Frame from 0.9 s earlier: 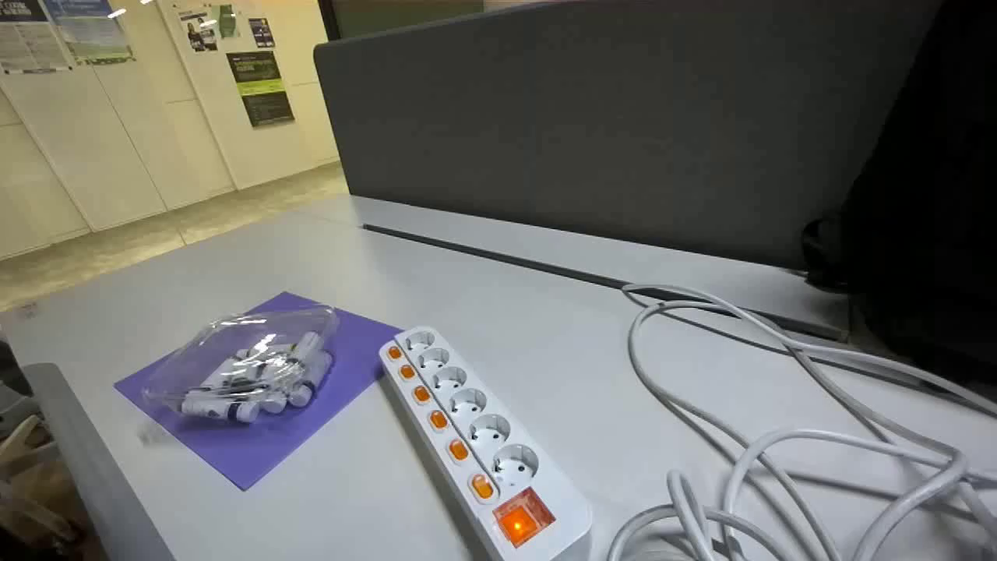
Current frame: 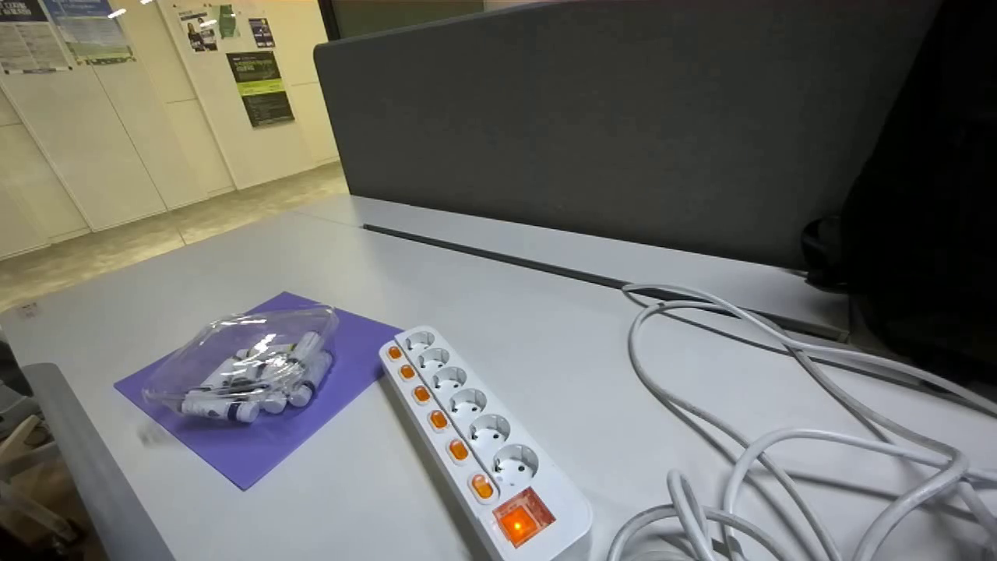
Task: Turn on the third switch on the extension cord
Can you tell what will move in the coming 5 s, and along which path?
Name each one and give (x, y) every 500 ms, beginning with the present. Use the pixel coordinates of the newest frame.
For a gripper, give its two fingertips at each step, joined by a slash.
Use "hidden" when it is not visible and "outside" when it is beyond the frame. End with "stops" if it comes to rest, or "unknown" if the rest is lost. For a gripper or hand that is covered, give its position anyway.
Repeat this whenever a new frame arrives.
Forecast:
black robot gripper: outside outside (177, 175)/(252, 203) (275, 245)/(340, 280) (326, 335)/(358, 357) (354, 368)/(362, 371) (360, 365)/(368, 368) (376, 363)/(383, 367) (390, 371)/(396, 374) (401, 383)/(407, 386) (405, 392)/(411, 396)

